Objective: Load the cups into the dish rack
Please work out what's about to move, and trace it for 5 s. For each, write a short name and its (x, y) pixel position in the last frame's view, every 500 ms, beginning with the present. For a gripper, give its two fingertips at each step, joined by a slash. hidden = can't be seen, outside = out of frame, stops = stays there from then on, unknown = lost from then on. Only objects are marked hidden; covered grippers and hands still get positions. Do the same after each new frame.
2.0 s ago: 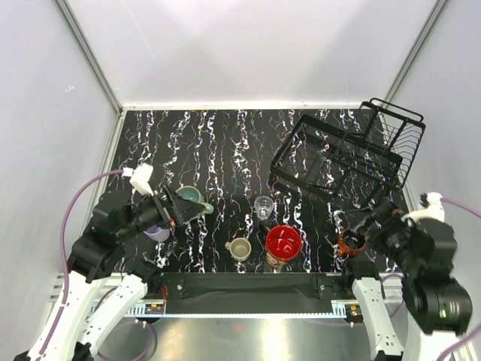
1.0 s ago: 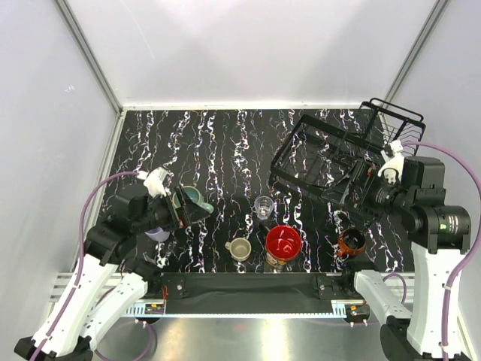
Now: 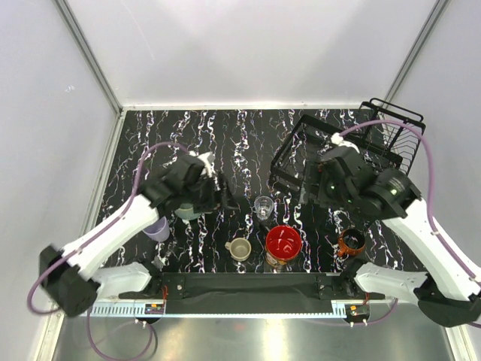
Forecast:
clear glass tumbler: (264, 207) (264, 207) (265, 207) (266, 207) (275, 182) (264, 171) (259, 167) (266, 170) (279, 163) (335, 137) (377, 123)
robot's left gripper: (217, 208)/(236, 205) (233, 202)/(253, 201) (244, 202)/(261, 202) (258, 206)/(259, 206) (267, 183)/(267, 183) (256, 172)/(256, 172) (255, 166)/(255, 166) (262, 169)/(262, 169) (259, 174)/(261, 173) (212, 191)/(222, 188) (199, 217)/(209, 216)
robot's right gripper: (298, 196)/(328, 200) (297, 194)/(328, 198) (304, 201)/(334, 203) (301, 209)/(330, 210) (286, 205)/(309, 205) (275, 176)/(282, 185) (271, 162)/(271, 175) (271, 161)/(271, 170) (274, 161)/(279, 169) (341, 118)/(356, 129) (380, 111)/(393, 123)

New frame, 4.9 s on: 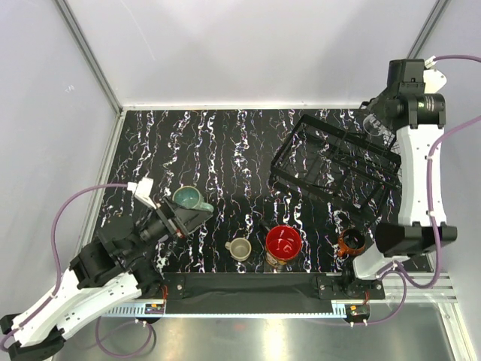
clear glass tumbler: (377, 123) (379, 125) (385, 129) stops
small beige mug: (239, 249) (239, 249) (239, 249) (239, 249) (239, 249) (239, 249) (239, 249) hidden hidden (239, 250) (218, 194)
robot's left gripper: (200, 213)/(211, 211) (196, 227)/(206, 227) (193, 229)/(205, 231) (192, 228)/(205, 231) (205, 234)/(217, 236) (222, 248)/(232, 250) (237, 258)/(245, 261) (241, 251)/(250, 254) (243, 252)/(250, 255) (247, 252)/(248, 253) (224, 195)/(224, 195)
robot's right gripper: (377, 112)/(391, 123) (379, 112)/(392, 123) (386, 120)/(397, 130) (384, 121)/(397, 130) (376, 118)/(398, 135) (332, 142)/(360, 155) (310, 197)/(335, 207) (318, 206)/(343, 216) (323, 212)/(347, 222) (319, 211)/(345, 221) (300, 206)/(319, 205)

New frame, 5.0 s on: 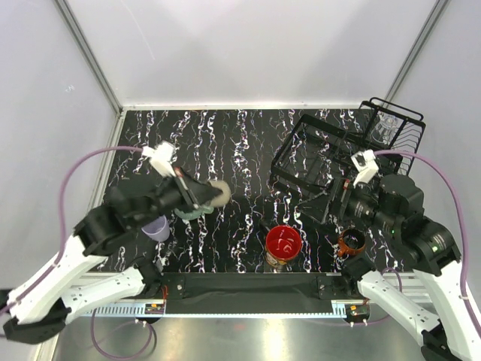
small beige mug: (218, 193) (242, 179) (232, 168) (228, 167) (227, 167) (225, 166) (234, 168) (265, 162) (327, 140) hidden hidden
robot's left gripper: (222, 190)/(222, 190) (240, 170)/(240, 169) (222, 157)/(222, 156) (221, 156)/(221, 156) (220, 157)/(219, 156) (217, 156)/(217, 156) (225, 180)/(211, 157) (210, 210)/(214, 198) (200, 220)/(212, 216) (193, 229)/(204, 227) (194, 232)/(206, 231)
robot's right gripper: (298, 205)/(316, 203) (276, 198)/(279, 193) (254, 199)/(254, 193) (231, 194)/(232, 187) (228, 188)/(229, 182) (225, 183)/(225, 183) (232, 186)/(233, 185) (261, 182)/(262, 182) (325, 149)/(328, 150) (371, 152)/(374, 153) (370, 151)/(373, 153)

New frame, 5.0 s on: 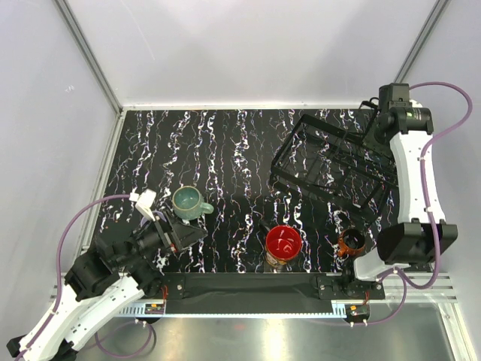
robot's left gripper: (194, 232)/(206, 231) (193, 234)/(207, 235) (196, 236)/(212, 238) (201, 238)/(217, 239) (206, 234)/(221, 236) (205, 233)/(222, 234) (204, 233)/(221, 234) (201, 237)/(217, 238) (197, 238)/(212, 240) stops
robot's right gripper: (371, 151)/(374, 153) (369, 155)/(371, 156) (361, 152)/(378, 161) (361, 147)/(386, 160) (342, 158)/(368, 171) (298, 204)/(324, 208) (320, 227)/(337, 238) (329, 229)/(344, 245) (339, 227)/(353, 243) (338, 221)/(351, 234) (336, 224)/(347, 235)

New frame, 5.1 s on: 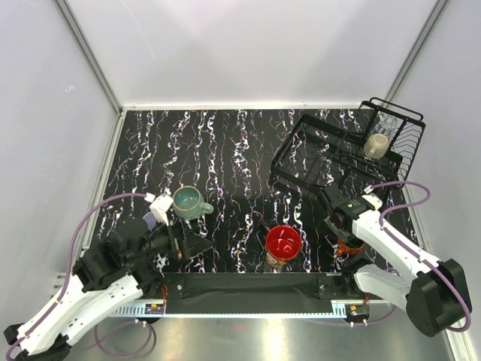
orange patterned mug: (351, 242) (348, 243) (343, 240) (327, 226) (288, 209) (255, 185) (242, 181) (239, 173) (236, 175) (234, 175) (234, 169)
robot's left gripper: (196, 239)/(212, 243) (196, 239)/(212, 243) (196, 241)/(212, 244) (208, 240)/(223, 242) (217, 233)/(229, 234) (224, 229)/(229, 229) (237, 216)/(233, 212) (243, 205)/(239, 202) (246, 199)/(245, 196) (243, 195)/(243, 195) (237, 192)/(238, 192)
robot's right gripper: (336, 225)/(346, 235) (338, 229)/(342, 233) (339, 232)/(340, 232) (320, 216)/(321, 216) (281, 203)/(282, 203) (252, 180)/(252, 180) (239, 180)/(239, 180) (241, 172)/(241, 172) (238, 176)/(238, 176) (239, 175)/(239, 174) (262, 178)/(276, 177)

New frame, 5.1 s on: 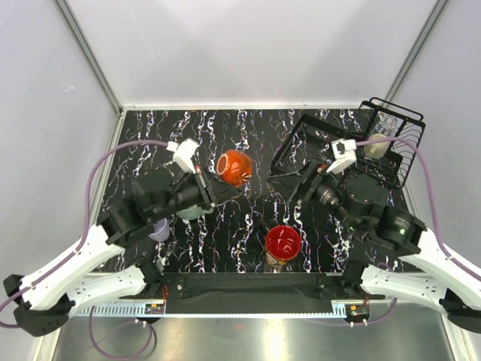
orange patterned mug: (234, 168) (270, 156) (311, 144) (321, 160) (329, 167) (329, 167) (332, 170) (332, 173) (331, 174) hidden (331, 174)
robot's left gripper: (239, 189)/(241, 189) (265, 175)/(267, 175) (304, 157)/(306, 158) (309, 173)/(311, 174) (318, 179)/(319, 180) (317, 178)/(318, 178) (317, 175)/(322, 178) (305, 171)/(320, 177) (270, 163)/(289, 168) (211, 186)/(229, 187) (214, 218)/(229, 219)
robot's right gripper: (269, 178)/(285, 178) (342, 150)/(367, 167) (338, 173)/(368, 183) (350, 173)/(379, 183) (353, 173)/(382, 184) (352, 174)/(380, 184) (352, 174)/(381, 185) (343, 173)/(373, 183) (310, 175)/(343, 181) (281, 210)/(311, 207) (286, 246)/(313, 244)

